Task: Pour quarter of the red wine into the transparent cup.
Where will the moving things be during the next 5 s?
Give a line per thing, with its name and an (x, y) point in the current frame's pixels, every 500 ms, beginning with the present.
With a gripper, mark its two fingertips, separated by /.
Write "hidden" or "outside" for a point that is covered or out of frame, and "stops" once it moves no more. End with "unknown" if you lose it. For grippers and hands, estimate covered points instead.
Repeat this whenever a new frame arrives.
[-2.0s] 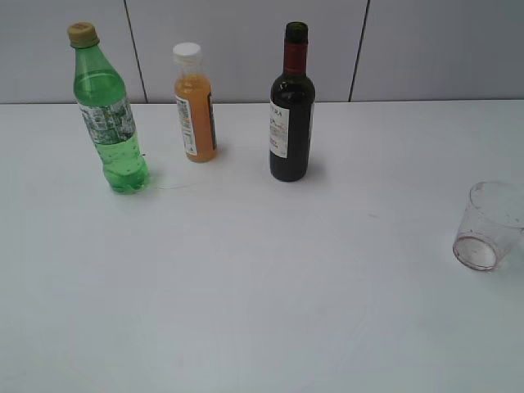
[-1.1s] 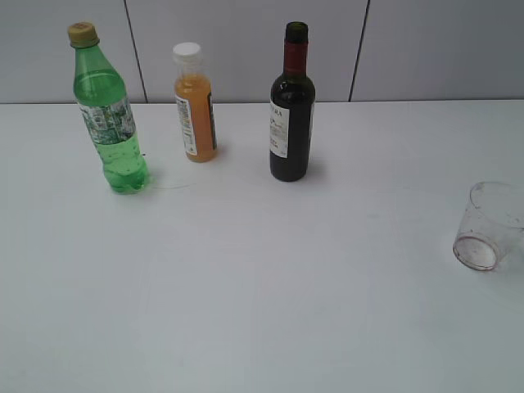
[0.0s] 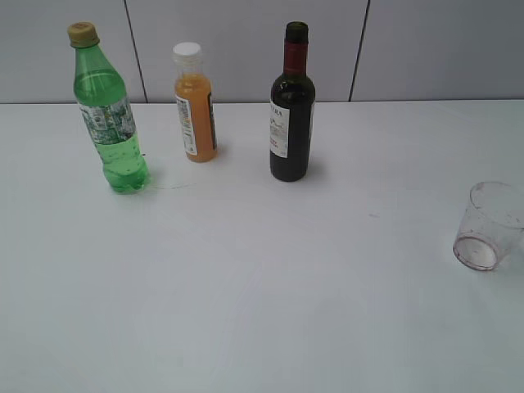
transparent cup: (490, 226) (490, 226) (490, 226) (490, 226) (490, 226) (490, 226) (490, 226) (485, 222) (482, 220) (481, 216) (478, 211)
robot's right gripper: outside (520, 212)/outside (506, 233)/outside (485, 238)/outside (474, 255)/outside (466, 288)/outside (452, 280)/(507, 277) (442, 263)/(493, 260) (435, 252)/(485, 251) (438, 243)/(488, 244) (437, 237)/(482, 238)

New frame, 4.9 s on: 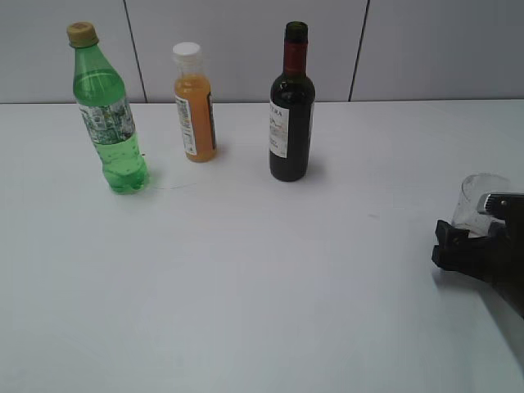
transparent cup: (481, 213) (463, 201) (445, 188) (352, 187) (285, 201) (266, 204) (264, 204) (265, 213) (266, 222) stops
robot's right gripper: (436, 237)/(484, 239) (436, 241)/(476, 240) (391, 217)/(426, 203) (306, 221)/(320, 182) (246, 246)/(252, 208) (243, 251)/(246, 214) (248, 252)/(247, 215) (250, 266)/(248, 222) (280, 267)/(279, 224) (331, 229)/(338, 186) (405, 108)/(442, 78)

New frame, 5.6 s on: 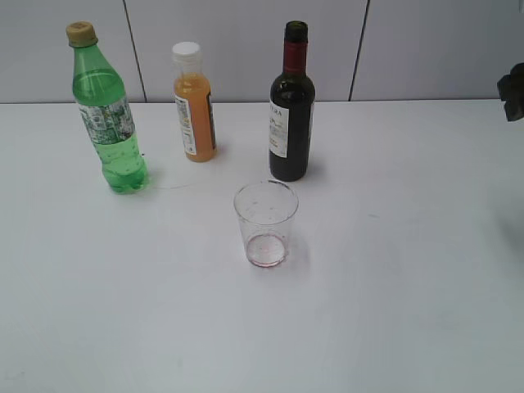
robot's right gripper: (512, 114)/outside (507, 122)/outside outside outside outside outside stops

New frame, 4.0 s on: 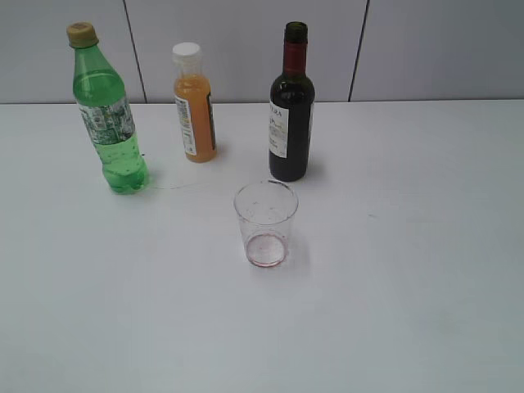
robot's left gripper: outside outside outside outside outside (66, 72)/(122, 90) (145, 87)/(182, 108) (206, 93)/(240, 115) (251, 104)/(283, 126) (268, 109)/(299, 130) (287, 112)/(316, 133)

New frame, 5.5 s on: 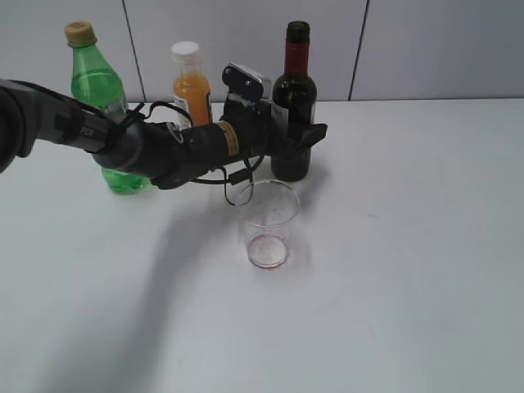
red wine bottle: (294, 108) (295, 109) (282, 81) (263, 64) (211, 62) (144, 86) (134, 111) (125, 113) (122, 118) (145, 149) (150, 147)
robot's left gripper: (298, 114)/(324, 130) (300, 115)/(325, 131) (289, 98)/(314, 114) (277, 54)/(304, 69) (218, 56)/(250, 76) (142, 88)/(180, 108) (127, 115)/(168, 140) (114, 112)/(156, 140) (105, 107)/(146, 139) (127, 139)/(158, 175) (141, 125)/(164, 163)

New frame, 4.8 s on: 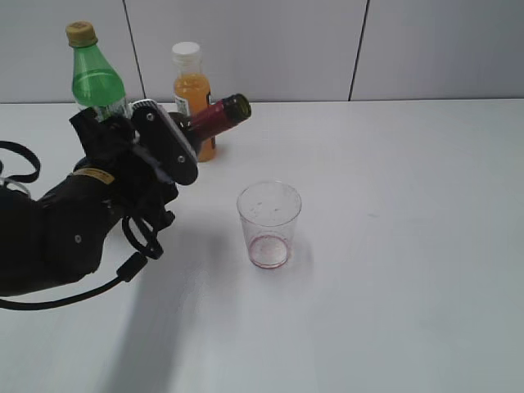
red wine bottle: (149, 147) (151, 148) (148, 155) (146, 162) (147, 165) (149, 166) (152, 163) (159, 154) (162, 138) (164, 119) (164, 99)
robot's left gripper: (138, 130)/(164, 167) (136, 125)/(156, 165) (140, 127)/(157, 167) (127, 136)/(142, 176) (137, 135)/(147, 176) (139, 135)/(146, 175) (141, 134)/(148, 175) (148, 120)/(158, 160) (143, 121)/(169, 158) (151, 113)/(192, 139) (158, 102)/(199, 117)

